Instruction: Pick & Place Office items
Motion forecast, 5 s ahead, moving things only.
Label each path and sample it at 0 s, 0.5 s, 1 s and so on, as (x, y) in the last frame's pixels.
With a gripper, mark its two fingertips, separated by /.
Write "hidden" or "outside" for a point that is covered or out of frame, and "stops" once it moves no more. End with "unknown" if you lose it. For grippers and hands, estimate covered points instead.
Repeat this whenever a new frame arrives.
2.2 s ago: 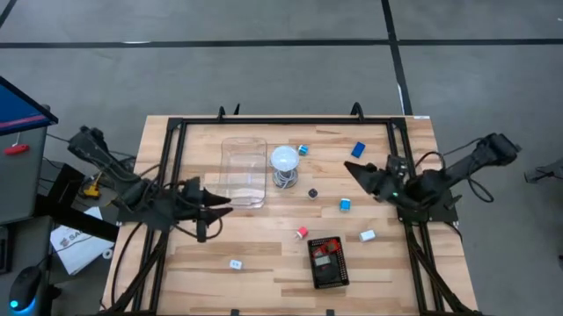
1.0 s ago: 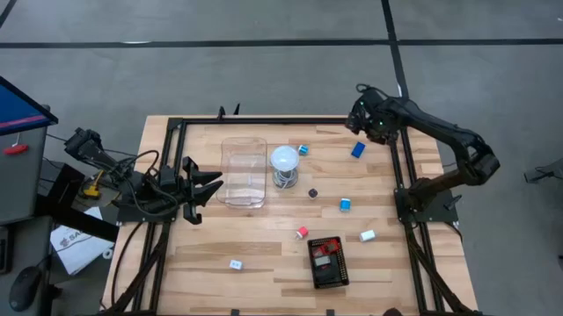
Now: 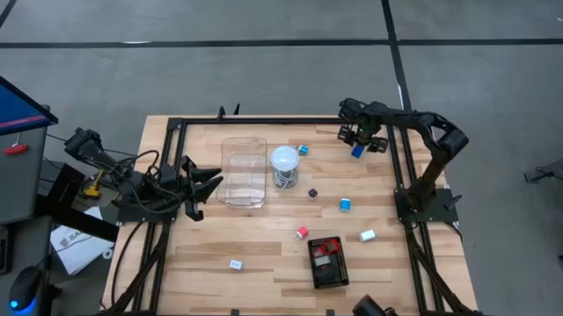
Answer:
dark blue rectangular block: (358, 149) (358, 149) (358, 149) (358, 150) (343, 154) (326, 187) (330, 238) (323, 263) (328, 272) stops
robot's left gripper: (222, 170)/(223, 177) (221, 167)/(223, 174) (221, 167)/(223, 173) (221, 166)/(222, 173) (221, 166)/(222, 173) (222, 169)/(223, 176) (224, 175)/(225, 182) (228, 185)/(228, 192) (228, 188)/(228, 196) stops
robot's right gripper: (352, 146)/(366, 150) (350, 146)/(363, 149) (350, 151)/(363, 155) (352, 152)/(359, 155) (336, 154)/(344, 156) (317, 187)/(324, 186) (325, 248)/(330, 244) (321, 277)/(324, 268) (332, 271)/(333, 260) (325, 268)/(329, 254) (366, 238)/(372, 225)

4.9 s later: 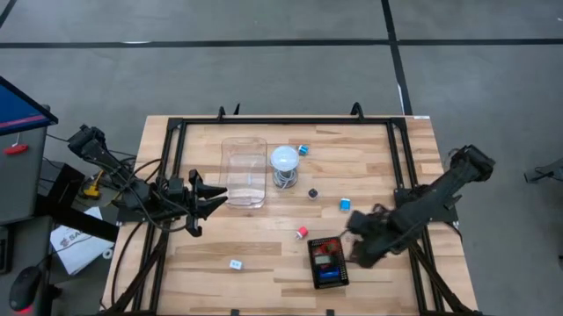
white charger: hidden hidden hidden hidden hidden hidden (273, 184) (246, 179) (241, 183) hidden hidden
robot's right gripper: (354, 241)/(361, 228) (377, 235)/(380, 220) (375, 242)/(372, 228) (368, 243)/(364, 229) (361, 239)/(360, 232) (322, 229)/(323, 222) (271, 183)/(273, 178) (240, 183)/(243, 178) (240, 187)/(243, 182) (238, 182)/(246, 171) (233, 190)/(238, 179)

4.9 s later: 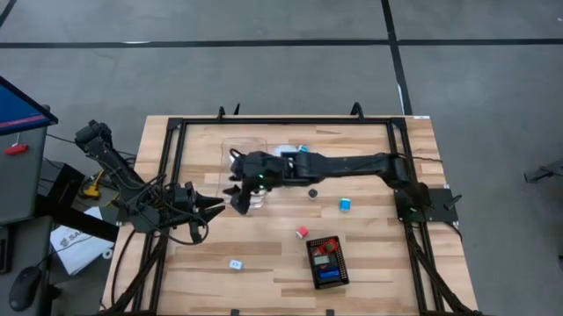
robot's left gripper: (224, 200)/(225, 206) (224, 200)/(225, 206) (224, 198)/(225, 205) (221, 191)/(223, 197) (222, 183)/(224, 188) (222, 180)/(224, 185) (219, 175)/(221, 180) stops
robot's right gripper: (226, 188)/(231, 177) (295, 168)/(305, 158) (323, 149)/(334, 142) (324, 141)/(332, 135) (315, 135)/(323, 132) (304, 133)/(315, 135) (299, 135)/(310, 142) (301, 141)/(311, 148) stops

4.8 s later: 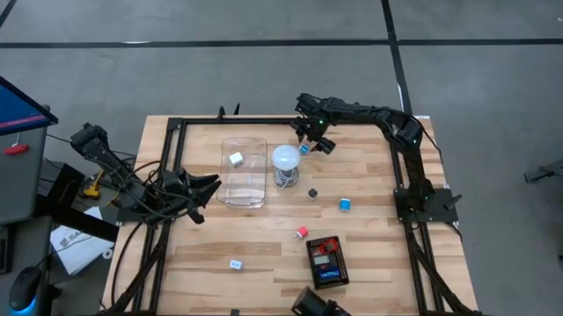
light blue and white plug adapter: (303, 150) (303, 150) (304, 148) (304, 147) (304, 146) (324, 149) (339, 158) (340, 160) stops
robot's left gripper: (219, 176)/(221, 181) (219, 176)/(221, 181) (219, 178)/(220, 183) (218, 177)/(220, 183) (218, 177)/(220, 183) (219, 179)/(221, 185) (221, 183)/(222, 189) (220, 189)/(221, 196) stops
robot's right gripper: (301, 142)/(311, 150) (297, 148)/(306, 155) (297, 147)/(306, 154) (300, 149)/(303, 151) (298, 148)/(301, 149) (309, 136)/(309, 136) (332, 143)/(335, 143) (333, 162)/(346, 156) (341, 160)/(356, 164) (338, 160)/(352, 166) (337, 163)/(350, 168)

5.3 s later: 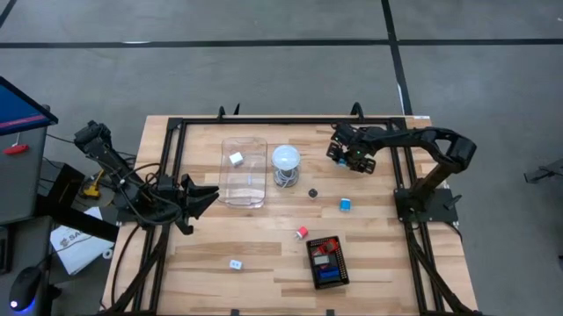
light blue and white plug adapter: (343, 162) (345, 162) (335, 172) (326, 181) (312, 204) (291, 247) (268, 272) (258, 260) (254, 251) (252, 244) (249, 239)
robot's left gripper: (219, 188)/(219, 194) (218, 187)/(219, 193) (218, 187)/(219, 193) (219, 189)/(219, 195) (219, 196)/(218, 203) (234, 228)/(230, 240) (256, 237)/(247, 257) (257, 246)/(248, 264) (260, 240)/(252, 258) (260, 242)/(252, 258) (258, 245)/(253, 255)
robot's right gripper: (337, 162)/(350, 168) (341, 161)/(347, 165) (334, 160)/(340, 162) (323, 169)/(328, 171) (307, 205)/(310, 206) (291, 253)/(290, 256) (269, 284)/(269, 287) (260, 265)/(260, 268) (257, 255)/(257, 258) (254, 249)/(254, 253) (252, 247)/(253, 251)

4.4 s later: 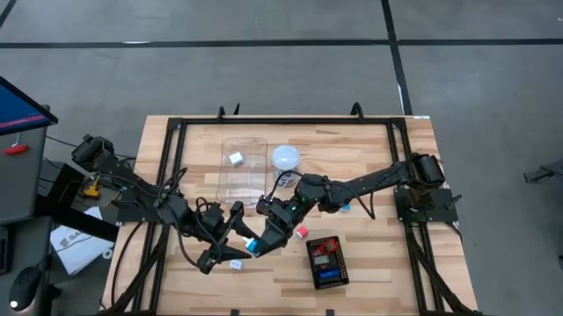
light blue and white plug adapter: (252, 245) (249, 240) (246, 235) (240, 228) (225, 210) (222, 191) (228, 171) (234, 161) hidden hidden (250, 159)
robot's left gripper: (260, 242)/(252, 258) (258, 245)/(253, 255) (257, 247)/(252, 257) (244, 220)/(242, 229) (221, 202)/(223, 209) (220, 188)/(224, 194) (227, 167)/(231, 173) (244, 165)/(247, 171) (250, 168)/(253, 173) (248, 155)/(253, 162) (247, 155)/(250, 163)
robot's right gripper: (254, 250)/(255, 253) (253, 247)/(253, 251) (252, 248)/(251, 253) (251, 251)/(252, 255) (276, 241)/(283, 236) (326, 206)/(335, 203) (335, 200)/(342, 199) (334, 193)/(341, 193) (334, 190)/(341, 190) (334, 187)/(341, 187) (333, 186)/(341, 185)

